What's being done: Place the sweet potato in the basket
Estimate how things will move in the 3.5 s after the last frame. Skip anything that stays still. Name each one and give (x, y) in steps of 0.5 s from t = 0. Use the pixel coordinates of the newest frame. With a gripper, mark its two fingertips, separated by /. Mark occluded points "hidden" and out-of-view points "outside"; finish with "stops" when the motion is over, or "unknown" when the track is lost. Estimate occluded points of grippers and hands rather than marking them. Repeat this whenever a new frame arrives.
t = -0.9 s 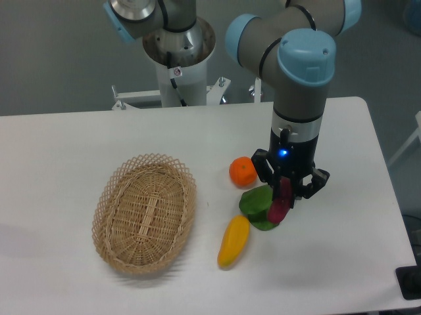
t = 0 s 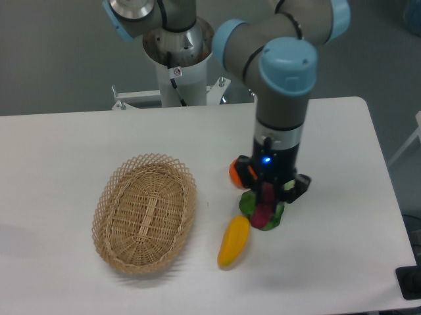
purple sweet potato: (264, 207) (208, 213) (161, 215) (147, 205) stops
gripper: (279, 207)/(262, 202) (219, 224)/(203, 219) (170, 217)/(157, 211) (155, 212)/(145, 204) (160, 216)/(135, 196) (176, 228)/(146, 210) (252, 204)/(215, 192) (314, 171)/(275, 154)

